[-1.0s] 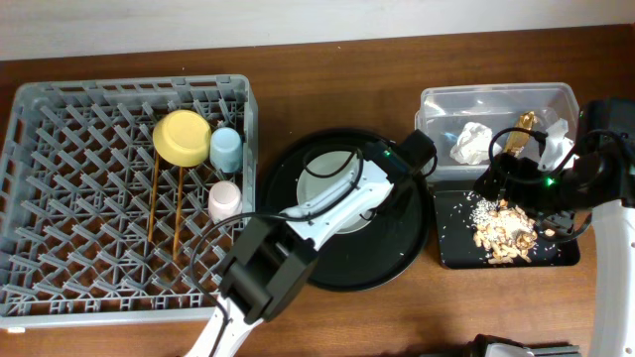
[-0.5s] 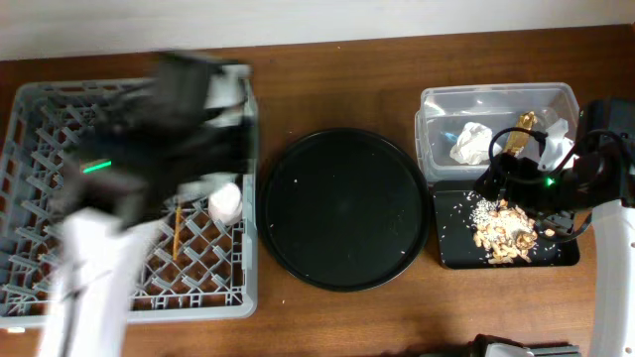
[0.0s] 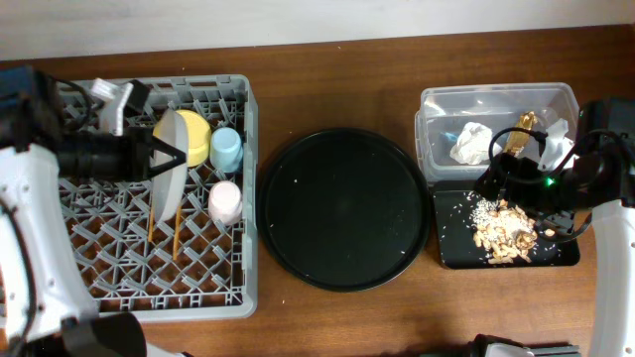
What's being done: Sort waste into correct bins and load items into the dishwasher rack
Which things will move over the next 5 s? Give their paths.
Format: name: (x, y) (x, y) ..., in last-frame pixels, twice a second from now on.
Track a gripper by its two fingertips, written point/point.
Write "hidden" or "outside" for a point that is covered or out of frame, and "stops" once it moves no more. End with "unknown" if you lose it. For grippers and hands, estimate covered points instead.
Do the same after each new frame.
pale grey plate: (170, 165) (183, 178) (179, 189) (180, 205) stops
robot's left gripper: (186, 158)/(186, 158) (196, 164)/(196, 164) (162, 166)/(178, 160) (150, 157)/(176, 144) (74, 186)/(149, 184) (80, 209)/(154, 203) stops
robot's right gripper: (477, 186)/(524, 210) (477, 186)/(524, 210) (477, 186)/(524, 210) (477, 186)/(524, 210) (477, 186)/(524, 210) (477, 186)/(524, 210) (478, 186)/(525, 210) (498, 159)/(563, 169) (482, 183)/(546, 181) (451, 204)/(504, 201) (440, 215)/(492, 209)

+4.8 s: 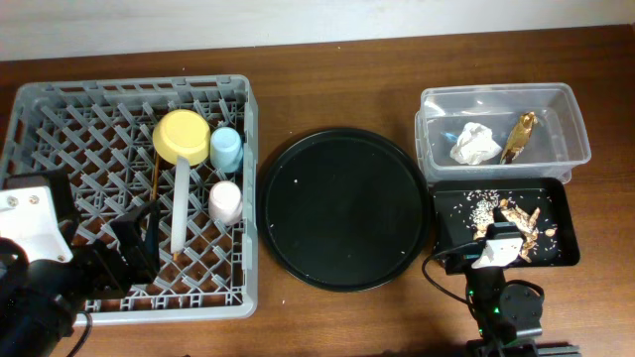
robot's left gripper: (81, 210)/(155, 203) (81, 210)/(154, 203) (81, 210)/(154, 203) (81, 210)/(155, 204) (108, 254)/(188, 265) (104, 213)/(187, 222) (126, 219)/(191, 217) (147, 236)/(201, 229) stops

